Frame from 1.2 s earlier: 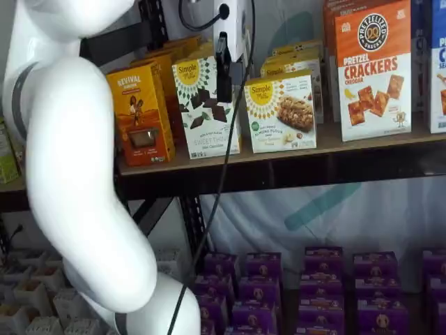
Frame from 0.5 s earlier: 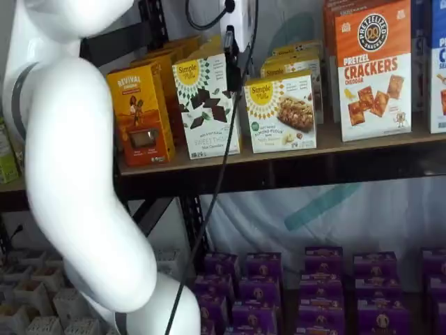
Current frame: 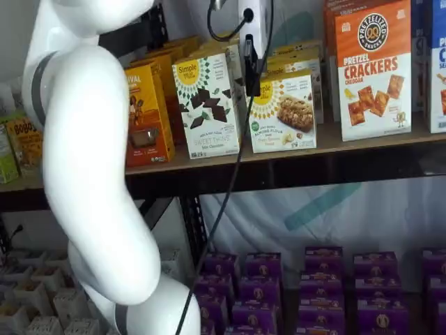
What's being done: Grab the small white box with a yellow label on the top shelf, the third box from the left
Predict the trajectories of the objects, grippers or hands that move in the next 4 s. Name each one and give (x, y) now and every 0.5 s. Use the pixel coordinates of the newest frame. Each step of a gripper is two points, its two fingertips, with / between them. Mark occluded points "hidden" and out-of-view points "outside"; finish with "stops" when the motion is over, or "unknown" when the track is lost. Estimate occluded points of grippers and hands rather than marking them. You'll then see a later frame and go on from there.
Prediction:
gripper: (254, 95)/(261, 73) (260, 103)/(266, 85) (262, 106)/(268, 89) (263, 110)/(269, 92) (264, 109)/(270, 92) (265, 108)/(269, 95) (266, 108)/(270, 97) (266, 109)/(269, 102) (264, 109)/(266, 102)

